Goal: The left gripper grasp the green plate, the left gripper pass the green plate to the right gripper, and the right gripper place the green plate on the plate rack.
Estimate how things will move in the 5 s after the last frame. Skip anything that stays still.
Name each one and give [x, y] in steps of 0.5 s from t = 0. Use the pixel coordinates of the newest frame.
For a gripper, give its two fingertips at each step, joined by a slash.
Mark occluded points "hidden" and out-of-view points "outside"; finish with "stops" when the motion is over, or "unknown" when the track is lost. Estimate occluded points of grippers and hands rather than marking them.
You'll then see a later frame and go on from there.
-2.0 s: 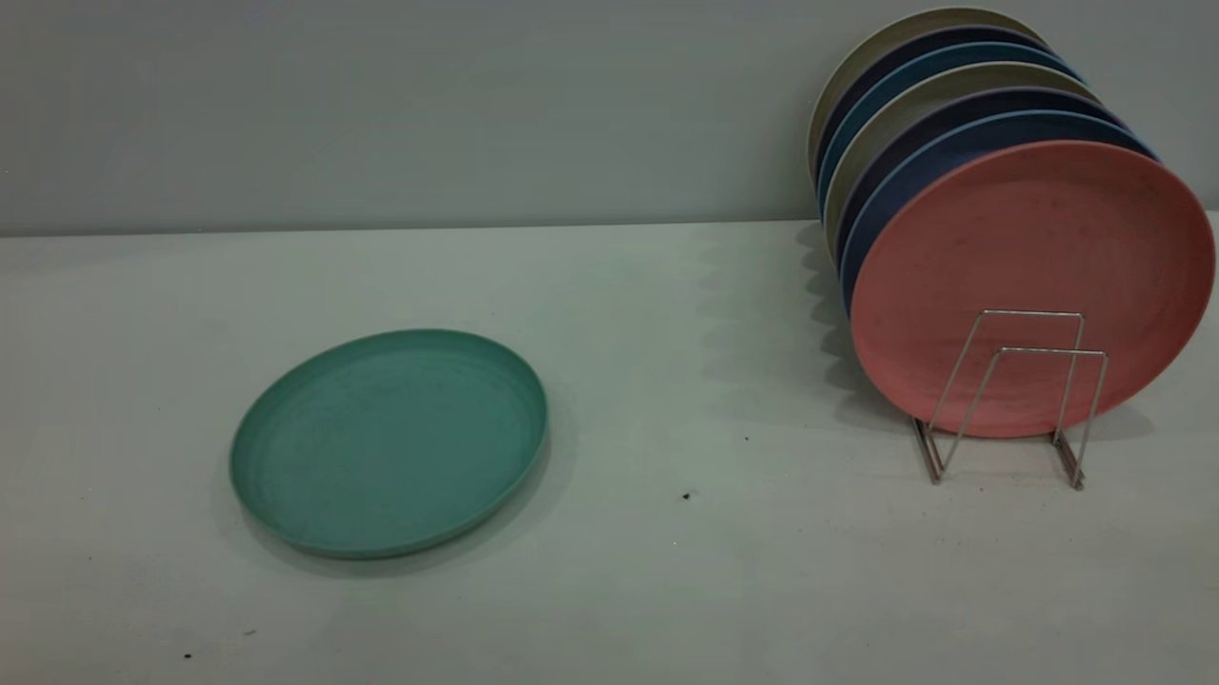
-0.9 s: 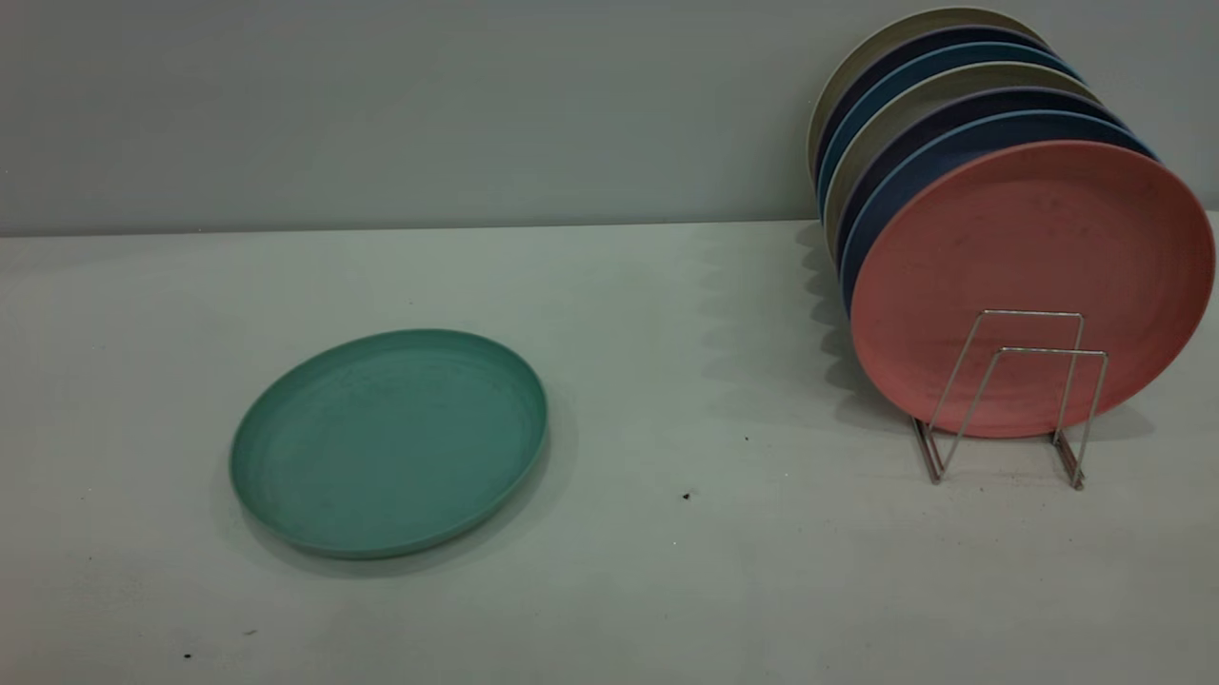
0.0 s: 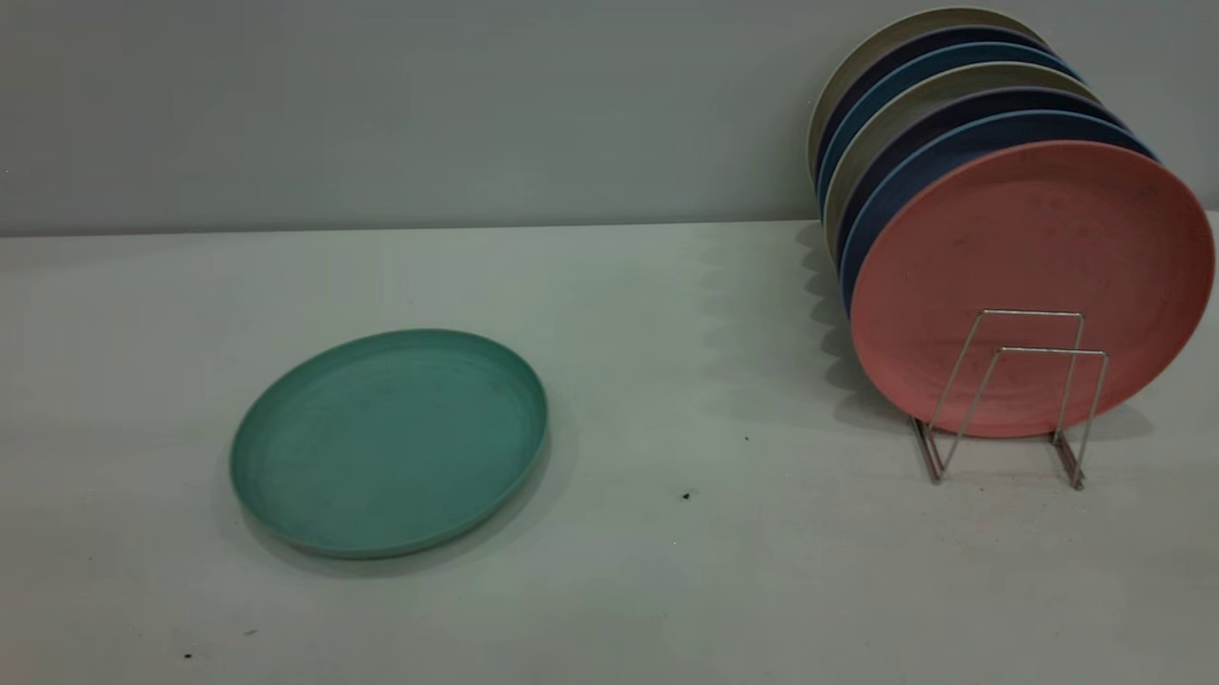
green plate: [388, 443] [388, 443] [388, 443] [392, 442] [399, 440] [385, 401] [383, 297] [495, 301] [616, 296] [691, 281] [727, 291]
robot's left gripper: outside outside/[19, 245] [125, 320]/[175, 285] [209, 473]/[249, 434] [265, 493]/[295, 464] [252, 423]/[253, 421] [239, 292]/[240, 291] [353, 295]/[355, 294] [462, 290]/[463, 290] [538, 275]/[539, 274] [526, 280]/[565, 247]
robot's right gripper: outside outside outside outside outside outside [982, 246]/[1051, 271] [823, 259]/[865, 289] [804, 271]/[841, 303] [807, 271]/[832, 296] [825, 298]/[832, 304]

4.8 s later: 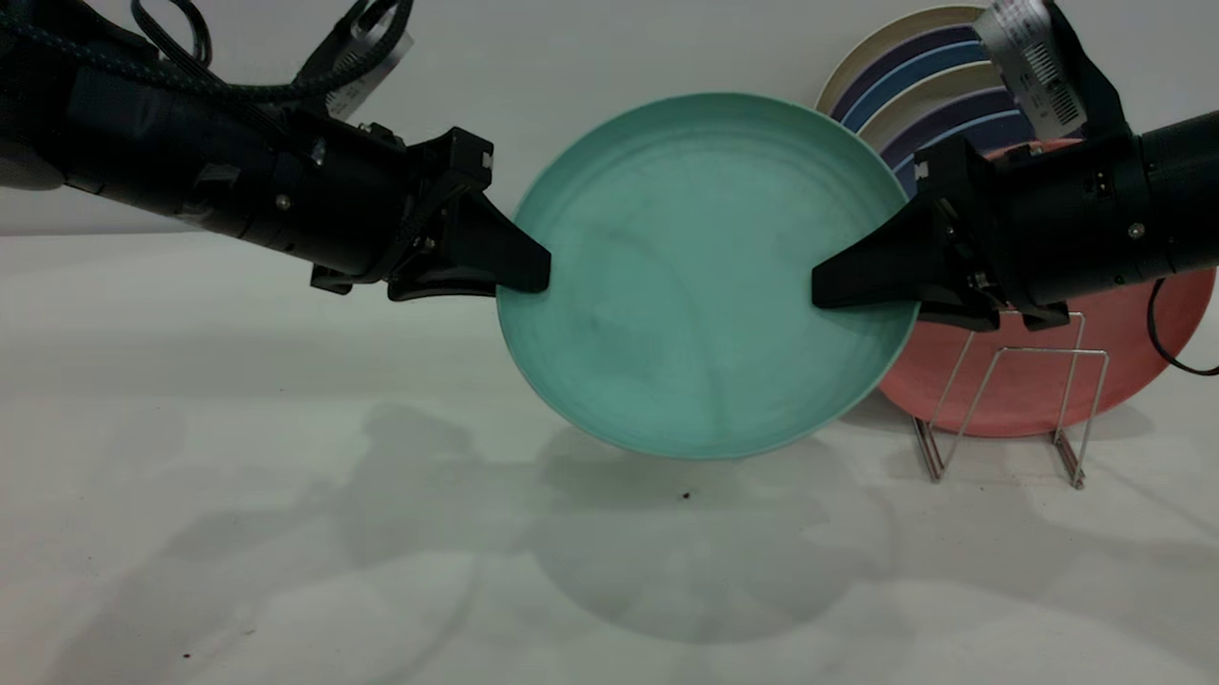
green plate: [709, 276] [750, 304] [870, 251] [991, 197] [1061, 212] [1050, 297] [1042, 327] stops
robot's left gripper: [540, 274]/[547, 270] [357, 358]/[407, 310] [70, 401]/[140, 376] [20, 423]/[98, 403] [19, 423]/[97, 403] [19, 423]/[97, 402] outside/[74, 389] outside outside outside outside
robot's right gripper: [823, 289]/[830, 296] [858, 295]/[866, 297] [1071, 102]/[1073, 91] [1143, 13]/outside [1133, 127]/[1132, 115] [1125, 220]/[1121, 189] [1120, 206]/[1144, 153] outside outside outside outside

